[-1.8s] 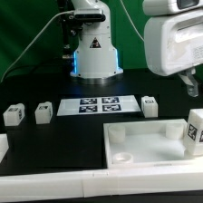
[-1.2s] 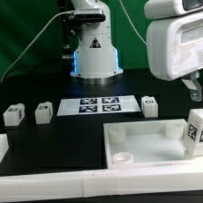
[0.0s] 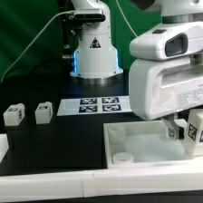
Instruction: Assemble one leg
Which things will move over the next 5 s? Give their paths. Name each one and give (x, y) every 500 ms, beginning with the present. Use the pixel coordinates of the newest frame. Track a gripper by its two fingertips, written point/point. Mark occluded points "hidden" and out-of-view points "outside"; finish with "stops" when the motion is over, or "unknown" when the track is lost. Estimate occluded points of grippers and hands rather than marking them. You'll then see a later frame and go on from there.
white table leg with markers: (197, 133) (196, 133) (196, 133) (195, 134) (193, 134) (193, 135) (195, 136) stops
robot gripper: (179, 140)/(201, 129) (190, 136)/(201, 129) (191, 136)/(201, 129) (185, 137)/(201, 132) (179, 136)/(201, 136) (179, 134)/(201, 139) (181, 130)/(201, 140) (183, 127)/(201, 141) (183, 127)/(201, 134) (173, 131)/(201, 131) (179, 130)/(201, 133)

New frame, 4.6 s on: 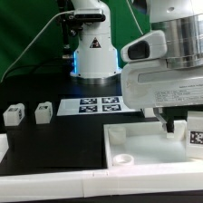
robot gripper: (171, 132)/(201, 131) (180, 130)/(201, 133) (186, 130)/(201, 138) (189, 130)/(197, 140) (187, 129)/(199, 136) (184, 129)/(201, 133) (183, 128)/(201, 130) (188, 127)/(201, 133) (193, 125)/(201, 135) (192, 124)/(201, 137) (182, 125)/(201, 133)

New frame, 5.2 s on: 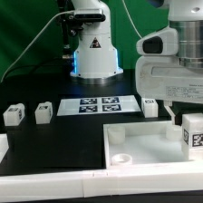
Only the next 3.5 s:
white square tabletop: (151, 145) (151, 145) (151, 145) (151, 145) (152, 146) (151, 142) (149, 141) (148, 144)
robot gripper: (178, 125)/(201, 130) (174, 134)/(201, 128) (184, 132)/(201, 130) (185, 131)/(201, 133) (186, 129)/(201, 136) (193, 129)/(199, 139) (191, 126)/(196, 139) (191, 122)/(199, 140)

